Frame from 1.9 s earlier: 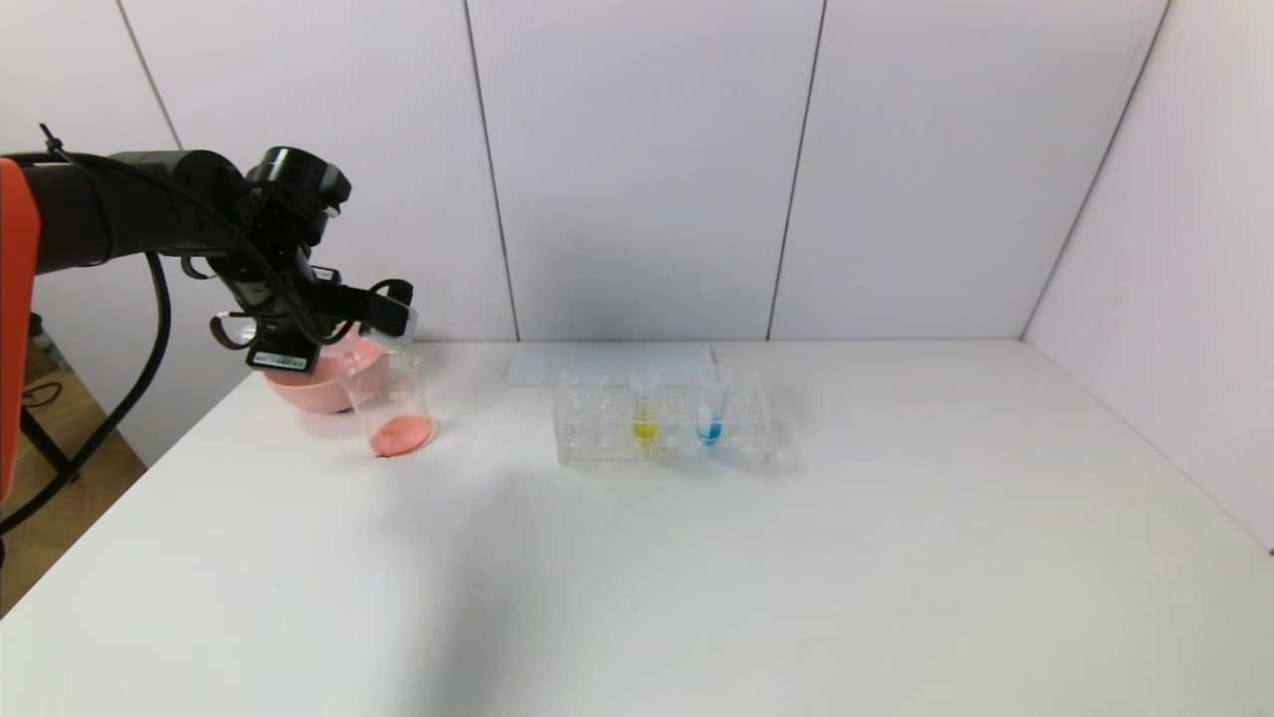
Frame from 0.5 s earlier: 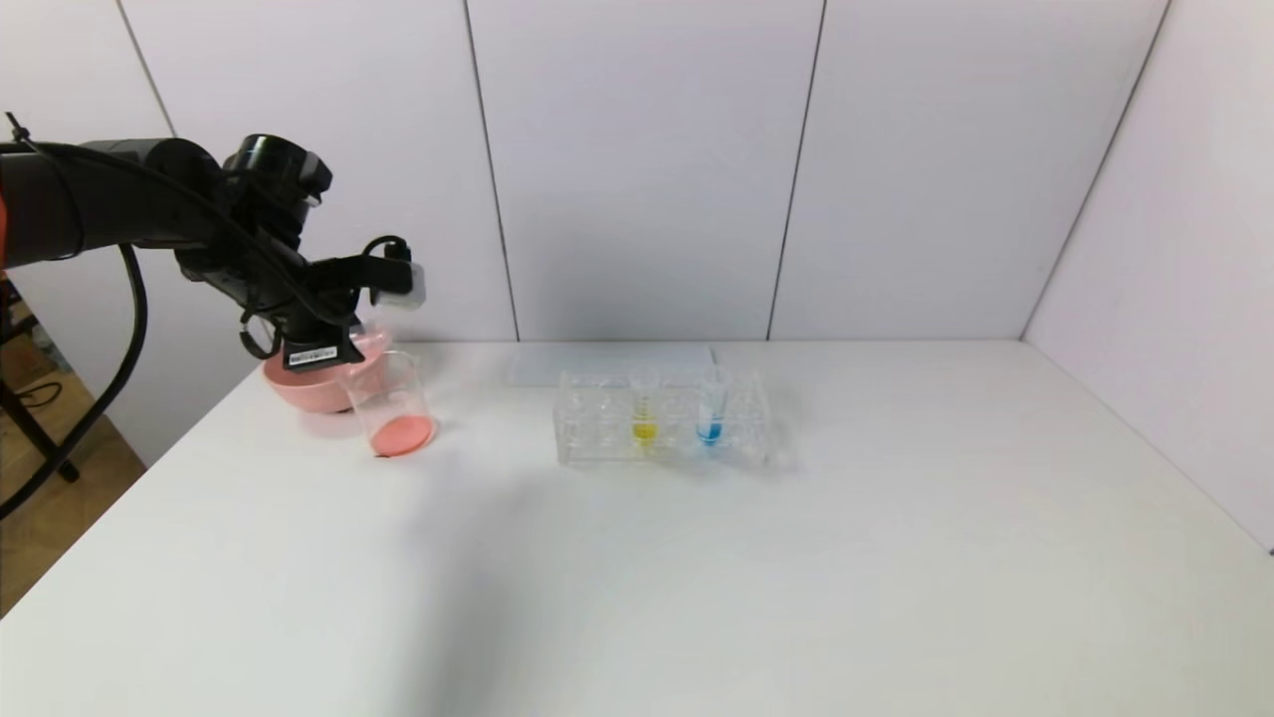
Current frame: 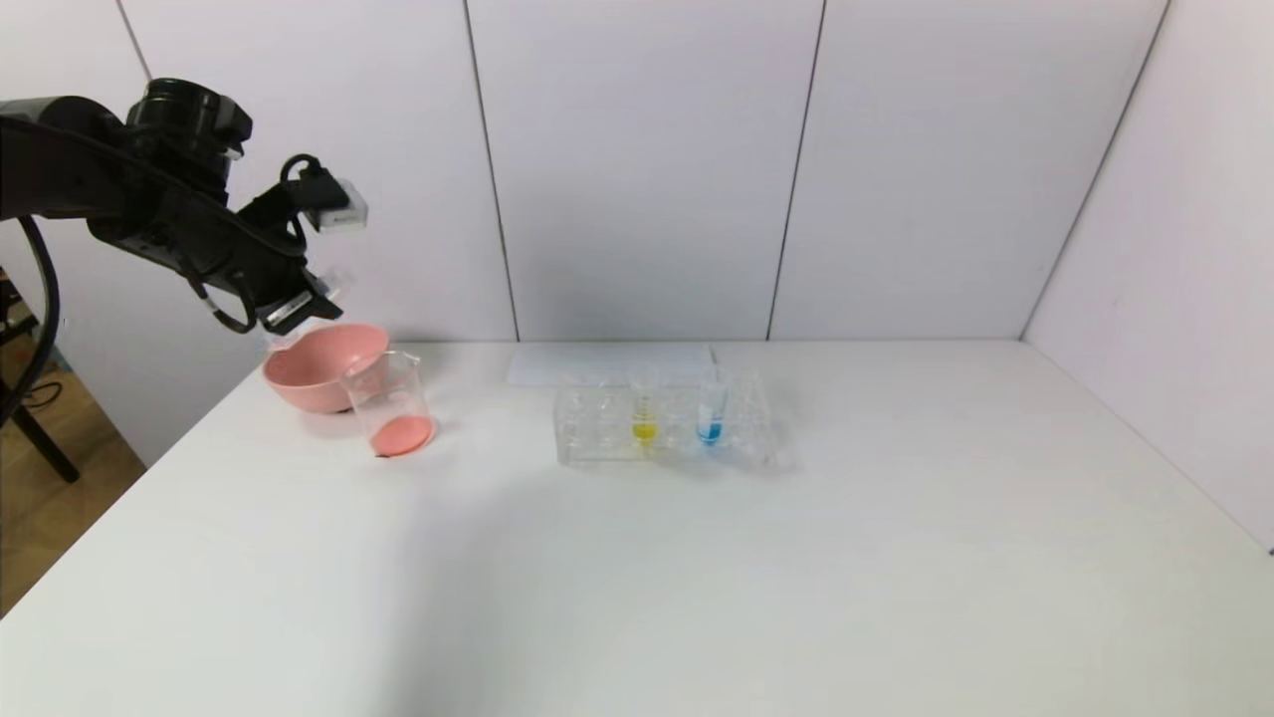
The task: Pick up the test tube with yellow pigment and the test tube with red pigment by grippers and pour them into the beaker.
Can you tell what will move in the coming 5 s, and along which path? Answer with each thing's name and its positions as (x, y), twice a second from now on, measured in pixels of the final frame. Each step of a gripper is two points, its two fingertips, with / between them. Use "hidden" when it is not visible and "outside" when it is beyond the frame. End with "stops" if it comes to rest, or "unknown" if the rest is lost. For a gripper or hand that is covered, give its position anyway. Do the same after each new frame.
clear emptied test tube: (305, 307) (308, 299) (312, 292) (314, 307) (315, 329) (324, 342) (328, 352) (333, 362) stops
robot's left gripper: (324, 297)/(334, 312) (300, 269)/(318, 276) (304, 269)/(322, 268) (301, 279)/(318, 276) (298, 302)/(315, 298) (294, 317)/(317, 311) (271, 320)/(335, 304) (250, 269)/(325, 257) (241, 213)/(326, 206) (245, 219)/(341, 220) (273, 258)/(373, 270)

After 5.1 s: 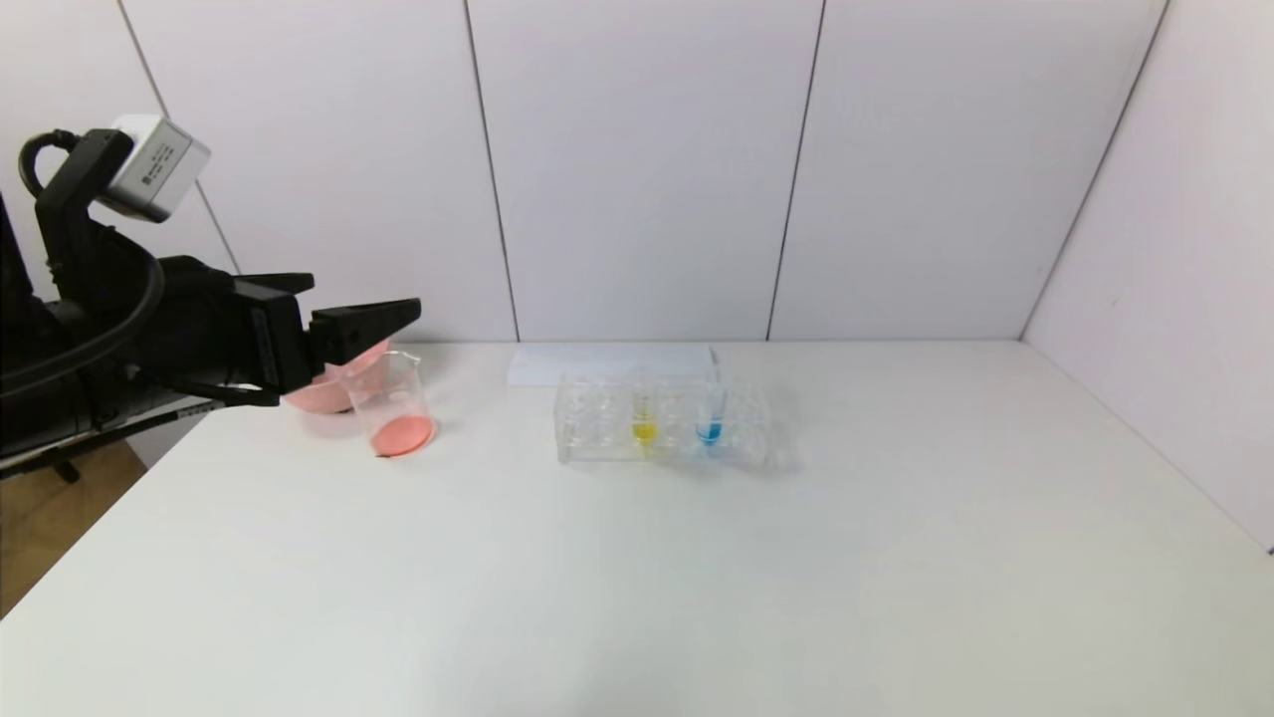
robot's left gripper: (300, 279)/(397, 297) (383, 319)/(474, 356) (484, 349)/(568, 391) (550, 355)/(626, 386) (570, 371)/(643, 397) (589, 383)/(664, 409) (598, 380)/(676, 406) (600, 382)/(678, 405) (601, 381)/(680, 404) (614, 384)/(663, 398) (629, 388)/(646, 393)

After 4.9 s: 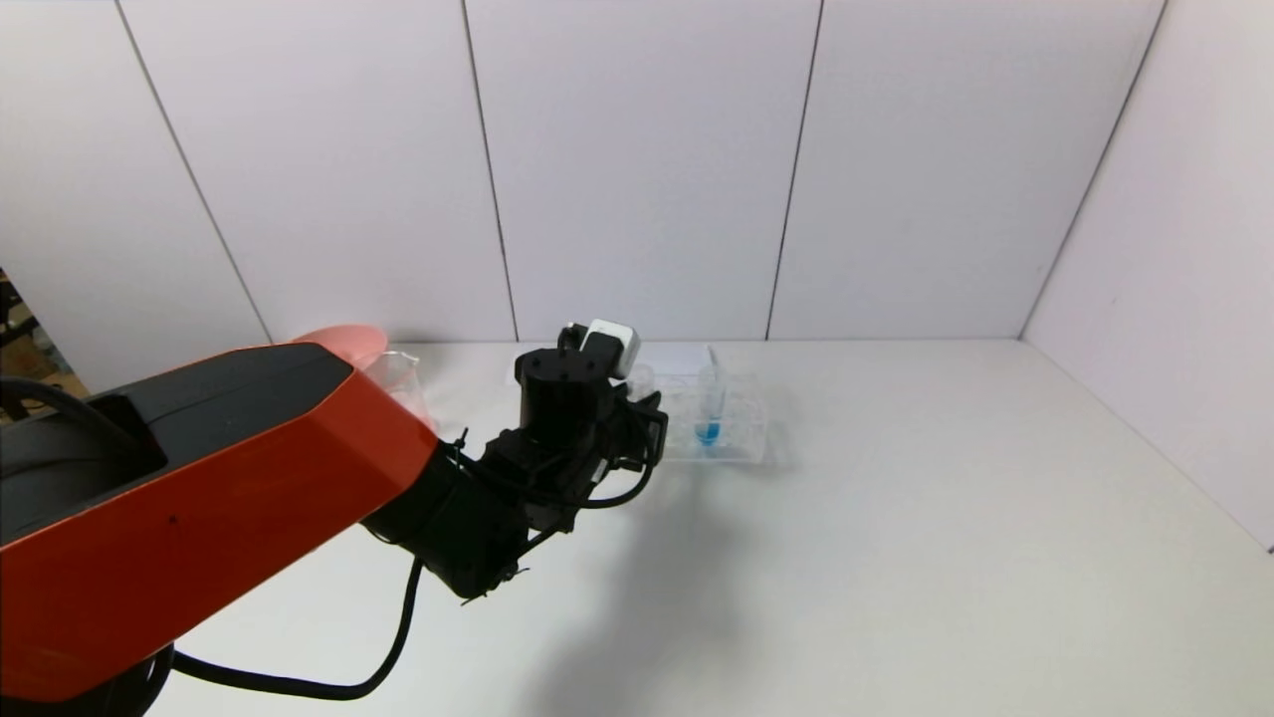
test tube with yellow pigment: (641, 408) (636, 393) (631, 377) (623, 353) (603, 320) (552, 295) (482, 276) (413, 256) (343, 268) (276, 282) (253, 294)
robot's left gripper: (629, 388)/(646, 393) (627, 379)/(644, 384) (623, 356)/(641, 360) (617, 329)/(635, 334) (601, 297)/(621, 302) (558, 264)/(579, 269) (486, 242)/(508, 246) (392, 233)/(414, 236) (317, 246)/(341, 247) (253, 258)/(277, 258) (229, 275)/(252, 275)

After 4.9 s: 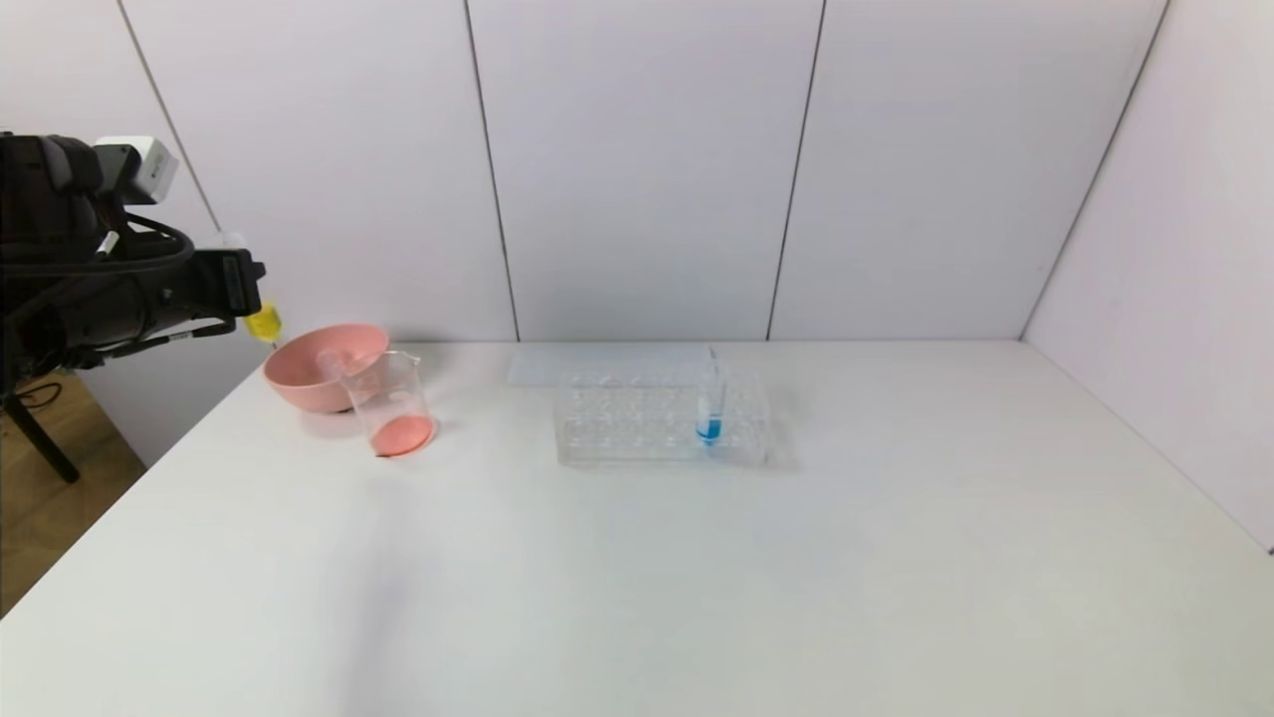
test tube with yellow pigment: (251, 291) (257, 302) (265, 309) (272, 315) (274, 320) (272, 326) (271, 332) (271, 338) (281, 345) stops
robot's left gripper: (227, 270)/(251, 269) (239, 283)/(261, 283) (244, 295)/(266, 295) (264, 293)/(283, 295) (256, 308)/(271, 315) (258, 311)/(270, 320) (264, 313)/(276, 324) (267, 319)/(277, 330) (282, 323)/(289, 336) (279, 330)/(284, 345) (291, 337)/(294, 352)

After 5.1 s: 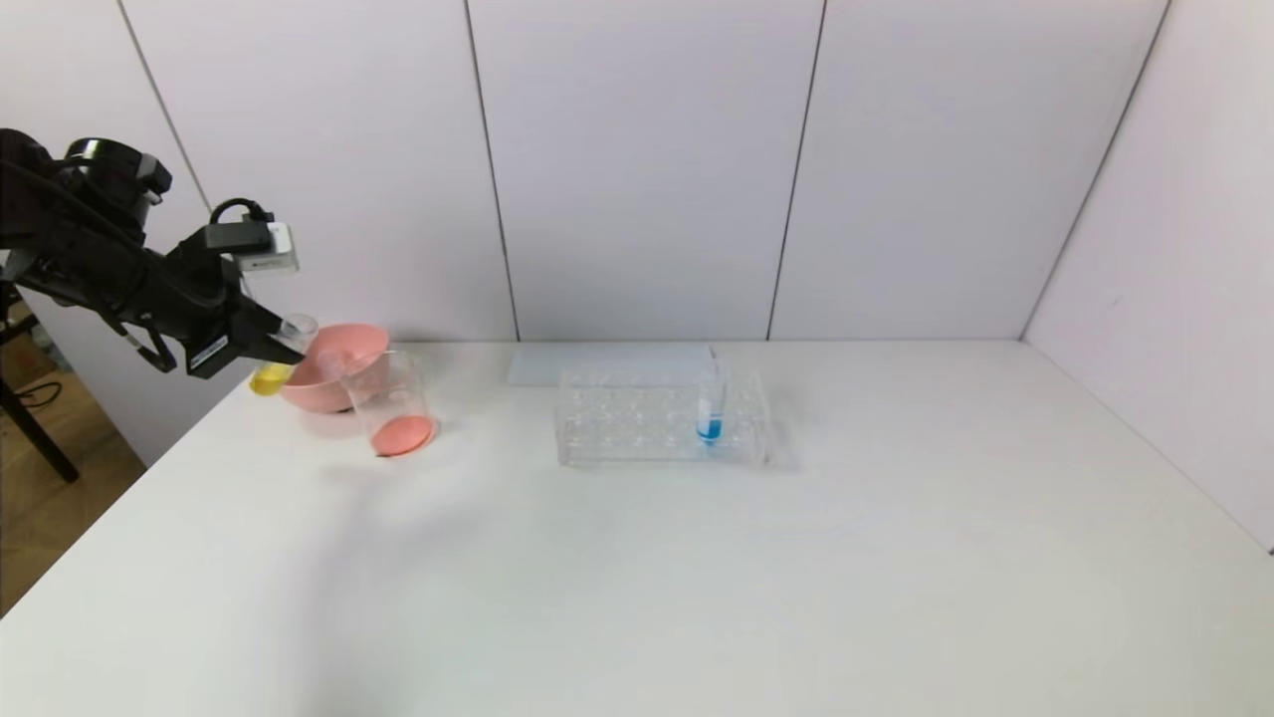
test tube with yellow pigment: (283, 354) (283, 357) (284, 359) (285, 361) (292, 362) (310, 358) (314, 360) (310, 362) (301, 364) stops
robot's left gripper: (292, 337)/(296, 352) (301, 343)/(304, 358) (296, 345)/(299, 361) (299, 346)/(302, 362) (308, 349)/(310, 365) (324, 346)/(325, 362) (330, 345)/(332, 362) (322, 348)/(324, 364) stops

